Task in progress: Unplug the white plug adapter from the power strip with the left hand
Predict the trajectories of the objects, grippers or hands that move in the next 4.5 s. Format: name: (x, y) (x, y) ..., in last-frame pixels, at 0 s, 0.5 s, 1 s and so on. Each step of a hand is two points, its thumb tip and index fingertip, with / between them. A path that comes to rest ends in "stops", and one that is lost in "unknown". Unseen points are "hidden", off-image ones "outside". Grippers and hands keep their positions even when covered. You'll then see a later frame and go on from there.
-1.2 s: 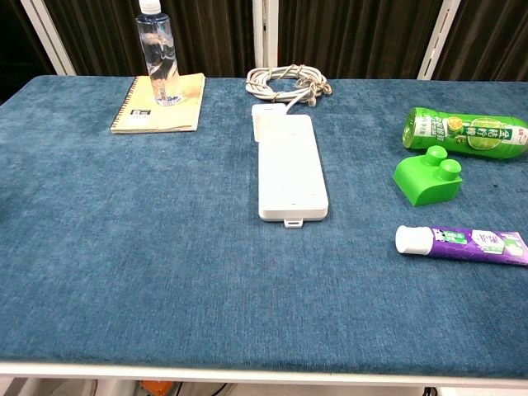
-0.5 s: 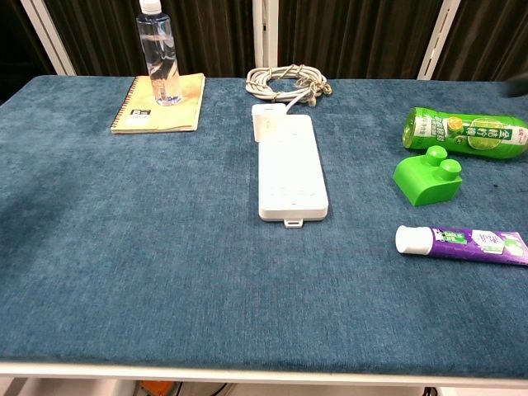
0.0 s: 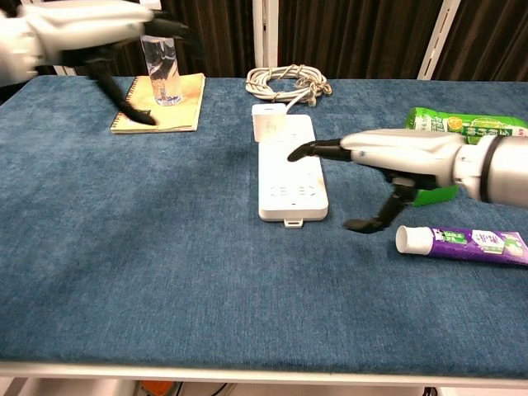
white plug adapter: (269, 122) (269, 122) (269, 121) (269, 120) (268, 120) (266, 119) (267, 103) (240, 110) (191, 137) (210, 137)
left hand: (156, 123)/(200, 56) (232, 125)/(271, 77) (253, 135)/(283, 99) (267, 135)/(290, 110) (273, 130)/(287, 116) (271, 125)/(283, 110) (273, 109)/(285, 92) (235, 120)/(254, 87) (170, 154)/(201, 97) outside
right hand: (344, 224)/(288, 158) (321, 226)/(271, 167) (318, 230)/(270, 172) (318, 227)/(271, 170) (315, 224)/(269, 168) (315, 224)/(268, 168) (314, 224)/(268, 168) (340, 195)/(293, 132) (385, 147)/(336, 72) outside

